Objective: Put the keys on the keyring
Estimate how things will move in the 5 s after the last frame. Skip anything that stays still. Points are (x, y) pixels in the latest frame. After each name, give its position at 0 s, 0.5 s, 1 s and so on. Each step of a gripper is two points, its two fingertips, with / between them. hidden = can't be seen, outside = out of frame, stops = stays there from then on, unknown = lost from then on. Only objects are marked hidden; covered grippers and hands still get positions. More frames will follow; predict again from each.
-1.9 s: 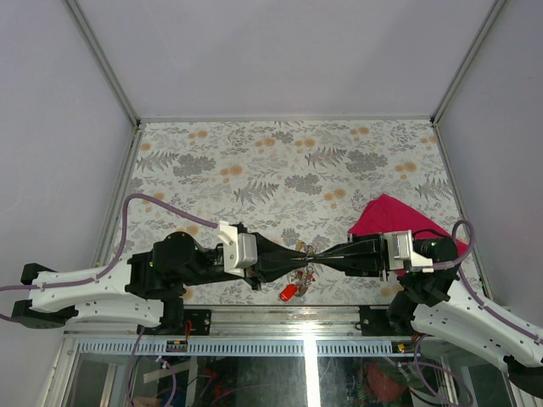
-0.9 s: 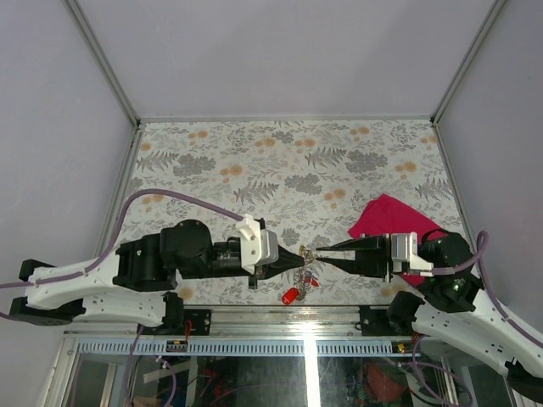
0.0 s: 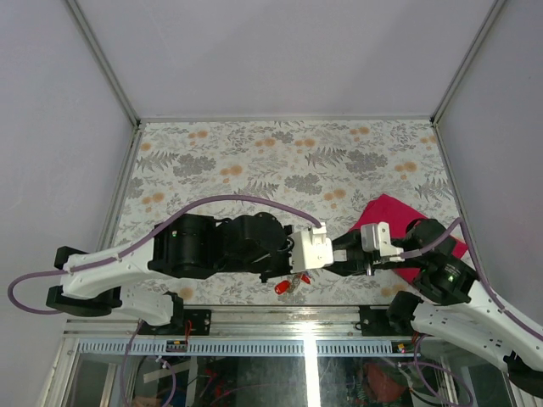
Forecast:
robot's left gripper: (299, 257)/(299, 258) (295, 255)/(295, 255) (295, 254)/(295, 255) (285, 249)/(286, 256) (286, 253)/(288, 260) (295, 252)/(297, 260) (301, 253)/(302, 262) (303, 259)/(303, 259) stops
robot's right gripper: (307, 262)/(306, 251) (301, 262)/(300, 251) (296, 257)/(296, 257) (299, 257)/(299, 257) (300, 253)/(300, 253) (302, 252)/(302, 252) (302, 253)/(302, 253) (303, 256)/(303, 256) (315, 258)/(315, 248) (306, 265)/(304, 254) (304, 267)/(302, 259)

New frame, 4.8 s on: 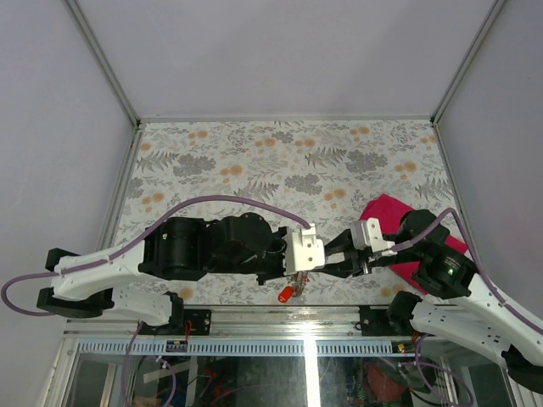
keyring with bunch of tagged keys: (297, 279) (296, 279) (295, 280) (297, 273) (300, 262) (303, 261) (305, 260) (305, 262) (305, 264) stops
robot's left gripper: (300, 260)/(300, 261) (298, 261)/(298, 262) (297, 254)/(298, 264) (276, 242)/(281, 256) (248, 213)/(257, 219) (220, 225)/(239, 224) (204, 234)/(226, 229) (183, 225)/(201, 213) (174, 241)/(185, 226) (177, 244)/(186, 232) (178, 241)/(184, 234)
robot's right gripper: (305, 268)/(303, 258) (300, 265)/(299, 259) (298, 261)/(298, 261) (308, 259)/(308, 259) (305, 248)/(305, 248) (311, 249)/(311, 249) (309, 253)/(309, 253) (310, 254)/(310, 254) (308, 257)/(308, 257) stops

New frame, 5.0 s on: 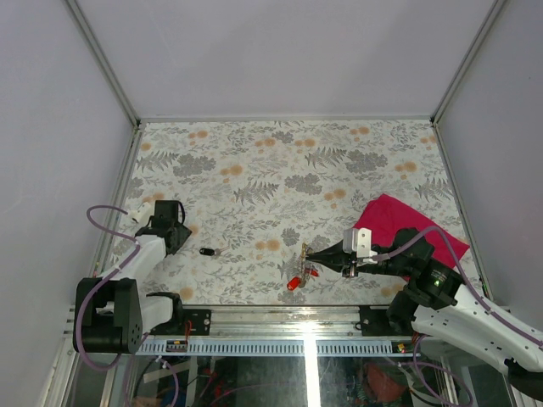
keyring with bunch of tagged keys: (304, 266) (304, 266) (303, 267) (304, 267) (309, 265) (306, 263) (299, 255) (293, 244) (287, 234) (282, 226) (282, 224)
key with yellow tag: hidden hidden hidden (202, 235) (230, 227) (259, 224) (278, 220) (282, 212) (282, 206) stops
robot's left gripper: (178, 241)/(184, 234) (179, 239)/(181, 237) (182, 236)/(182, 236) (195, 232)/(195, 232) (226, 223)/(227, 223) (261, 217)/(262, 217) (277, 214)/(277, 214) (277, 202)/(277, 202) (275, 196)/(275, 196) (276, 195)/(276, 195) (279, 197)/(280, 197)
robot's right gripper: (306, 257)/(306, 257) (306, 257)/(306, 257) (307, 257)/(307, 257) (308, 256)/(308, 256) (311, 255)/(311, 255) (311, 254)/(311, 254) (303, 243)/(303, 243) (296, 231)/(296, 231) (289, 219)/(289, 219) (285, 211)/(285, 211) (285, 206)/(285, 206)

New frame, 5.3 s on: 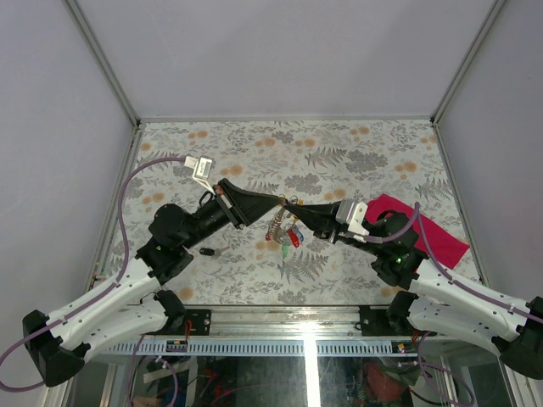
keyring with bunch of tagged keys: (284, 223) (285, 222) (286, 220) (290, 215) (290, 221) (287, 226) (285, 235) (284, 237) (286, 237) (286, 237) (280, 235)
key with yellow tag: (283, 202) (283, 201) (284, 201) (281, 205) (285, 209) (286, 213) (283, 222) (282, 223) (280, 228) (280, 228) (276, 227)
robot's left gripper: (280, 197)/(280, 197) (279, 196)/(279, 196) (279, 196)/(279, 196) (274, 196)/(275, 197) (263, 187)/(269, 196) (274, 195)/(280, 210) (278, 204)/(281, 219) (281, 208)/(283, 218) (283, 211)/(284, 217) (284, 216)/(284, 216) (279, 216)/(279, 217)
robot's right gripper: (286, 204)/(286, 204) (287, 203)/(287, 203) (289, 201)/(289, 201) (295, 197)/(295, 197) (294, 201)/(294, 201) (290, 214)/(290, 214) (289, 217)/(289, 217) (288, 216)/(288, 216) (287, 216)/(287, 216) (287, 215)/(287, 215) (294, 220)/(296, 209)

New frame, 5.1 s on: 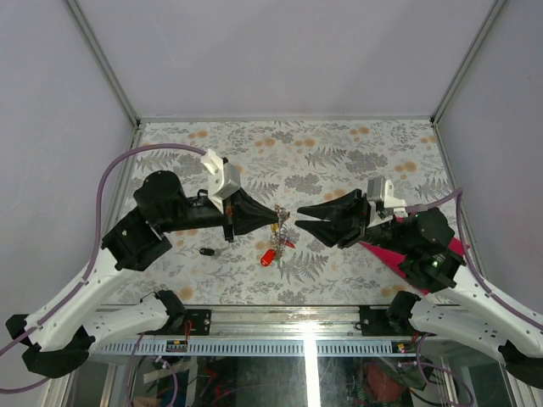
keyring with bunch of tagged keys: (279, 235) (272, 231) (269, 244) (272, 253) (272, 254) (277, 255) (280, 257) (281, 257) (283, 254) (283, 250) (285, 247)
key with yellow tag: (275, 227) (266, 225) (264, 236) (266, 244) (266, 245) (271, 245) (276, 246) (278, 245) (279, 242) stops
robot's left gripper: (279, 216)/(279, 216) (270, 213)/(270, 214) (267, 230)/(267, 231) (269, 234)/(269, 234) (269, 235)/(270, 236) (264, 230)/(266, 243) (273, 231)/(274, 242) (277, 233)/(278, 242) (277, 236)/(278, 239) stops
robot's right gripper: (296, 220)/(299, 209) (295, 232)/(297, 221) (280, 236)/(282, 225) (273, 236)/(274, 230) (272, 235)/(272, 235) (276, 238)/(276, 238) (280, 240)/(280, 240) (282, 239)/(282, 239) (284, 237)/(284, 237) (284, 235)/(284, 235) (286, 229)/(286, 229)

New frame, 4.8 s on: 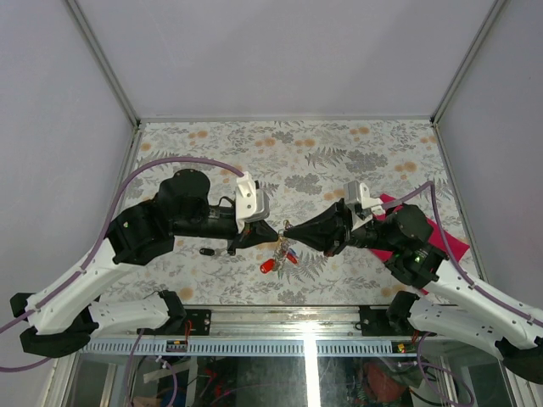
keyring with bunch of tagged keys: (283, 248) (289, 246) (293, 243) (289, 242) (290, 243) (292, 245) (291, 246) (286, 244) (278, 259) stops
key with yellow tag: (279, 241) (284, 239) (288, 237) (288, 233) (289, 236) (290, 238) (289, 240) (281, 241) (273, 252) (272, 256) (274, 257)
robot's left gripper: (279, 238)/(279, 238) (284, 237)/(284, 239) (272, 223)/(274, 233) (283, 222)/(285, 232) (289, 224)/(290, 231) (292, 230)/(292, 231) (291, 232)/(291, 233) (282, 235)/(282, 235) (277, 244)/(277, 245) stops
robot's right gripper: (285, 231)/(285, 231) (288, 224)/(288, 224) (295, 223)/(295, 223) (294, 224)/(294, 224) (294, 227)/(294, 227) (294, 227)/(294, 227) (302, 233)/(303, 223) (301, 241)/(304, 229) (290, 244)/(292, 232) (281, 247)/(281, 236) (278, 246)/(278, 246)

